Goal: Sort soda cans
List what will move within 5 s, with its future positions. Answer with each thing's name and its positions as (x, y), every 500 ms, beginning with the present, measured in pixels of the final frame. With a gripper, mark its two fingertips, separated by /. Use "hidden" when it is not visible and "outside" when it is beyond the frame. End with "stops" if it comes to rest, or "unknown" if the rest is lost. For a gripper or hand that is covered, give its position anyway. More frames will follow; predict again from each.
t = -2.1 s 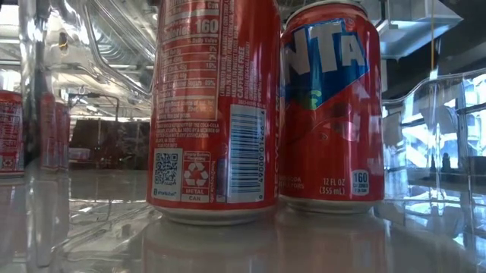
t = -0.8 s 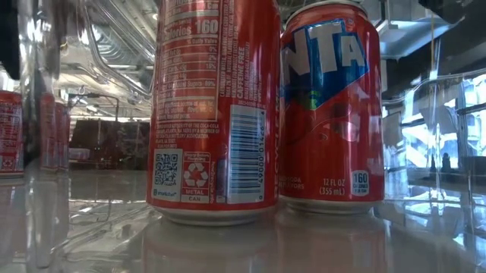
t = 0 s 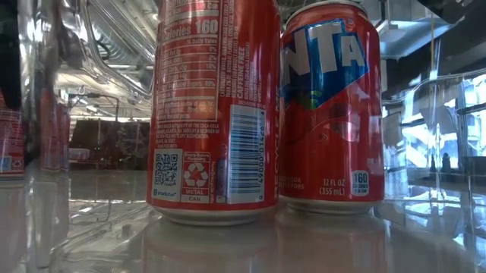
red soda can: (5, 134) (16, 128) (52, 110) (82, 95) hidden hidden hidden hidden hidden (438, 36) (448, 93)
robot's left gripper: (4, 113)/(20, 113) (26, 114)/(45, 106) (36, 137)/(49, 132) (89, 88)/(101, 63) outside outside outside outside outside (409, 51)/outside (409, 106)/outside

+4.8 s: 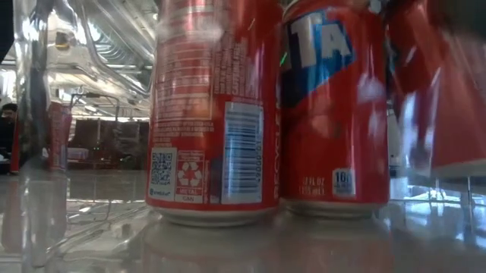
red soda can: (448, 85) (448, 109) stops
red soda can: (55, 136) (55, 136) (55, 136) (55, 136) (55, 136) (55, 136) (55, 136) (61, 132) (77, 119) (92, 107) hidden
robot's left gripper: (412, 101)/outside (408, 107)/outside (369, 36)/outside (208, 12)/outside (163, 44)/(175, 35) (100, 80)/(110, 81) (74, 102)/(77, 105) (31, 116)/(30, 120) (44, 140)/(47, 142) (62, 133)/(67, 133) (134, 51)/(142, 28)
robot's right gripper: outside outside outside outside outside (406, 20)/(406, 20) (417, 42)/(417, 42) (410, 32)/(410, 32) (408, 31)/(408, 31) (412, 32)/(412, 32) outside

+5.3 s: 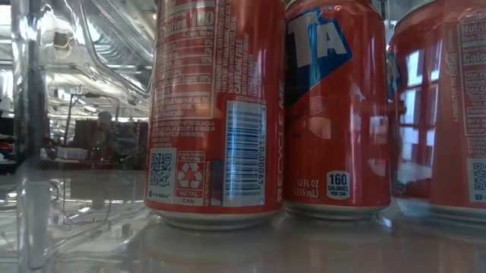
red soda can with barcode: (217, 99) (217, 99) (217, 99) (217, 99) (217, 99) (218, 100) (206, 100) (196, 100) (193, 99) stops
red Fanta can with blue logo: (333, 105) (333, 105) (333, 105) (333, 105) (335, 104) (342, 103) (328, 104) (313, 106) (305, 107) (297, 108) (297, 108)
red soda can: hidden hidden hidden hidden (464, 5) (466, 10) (458, 16) (449, 33) (443, 70) (437, 106) (437, 106)
robot's left gripper: outside outside outside outside outside (483, 5)/outside outside (384, 18)/outside (386, 23)/outside (376, 11)/outside outside

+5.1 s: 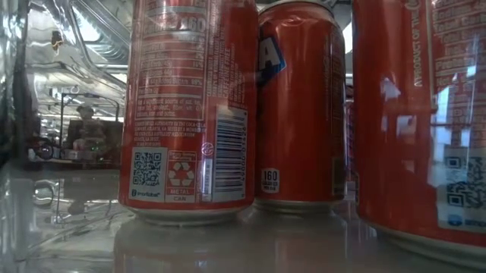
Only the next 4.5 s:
robot's left gripper: outside outside (222, 5)/(222, 5) (168, 40)/(168, 39) (137, 36)/(136, 36) (124, 54)/(123, 53) (129, 70)/(129, 70) stops
robot's right gripper: outside outside outside (394, 17)/(394, 17) (410, 2)/(410, 2) (392, 49)/(392, 49) (384, 73)/(384, 73) (388, 74)/(388, 74) stops

